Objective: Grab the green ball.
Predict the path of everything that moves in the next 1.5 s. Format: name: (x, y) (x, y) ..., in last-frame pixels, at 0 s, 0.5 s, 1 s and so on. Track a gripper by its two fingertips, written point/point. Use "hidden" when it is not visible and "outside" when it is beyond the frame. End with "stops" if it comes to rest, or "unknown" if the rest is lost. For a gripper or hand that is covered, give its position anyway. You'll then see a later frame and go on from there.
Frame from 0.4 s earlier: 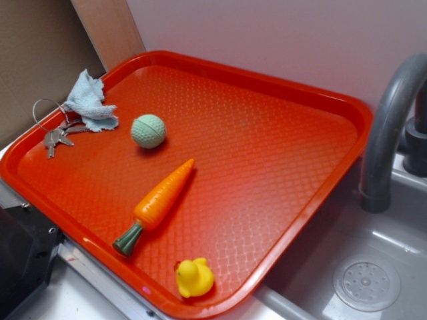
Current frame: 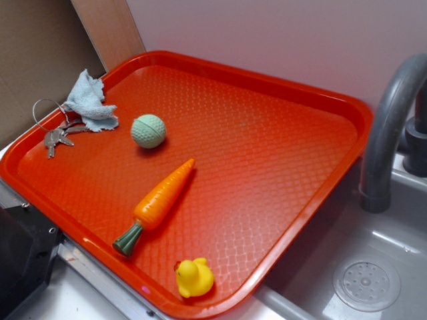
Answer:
green ball: (148, 131) (148, 131) (155, 135) (125, 121)
black robot gripper: outside (95, 79)/(149, 93) (126, 107)/(171, 131) (106, 105)/(146, 132)

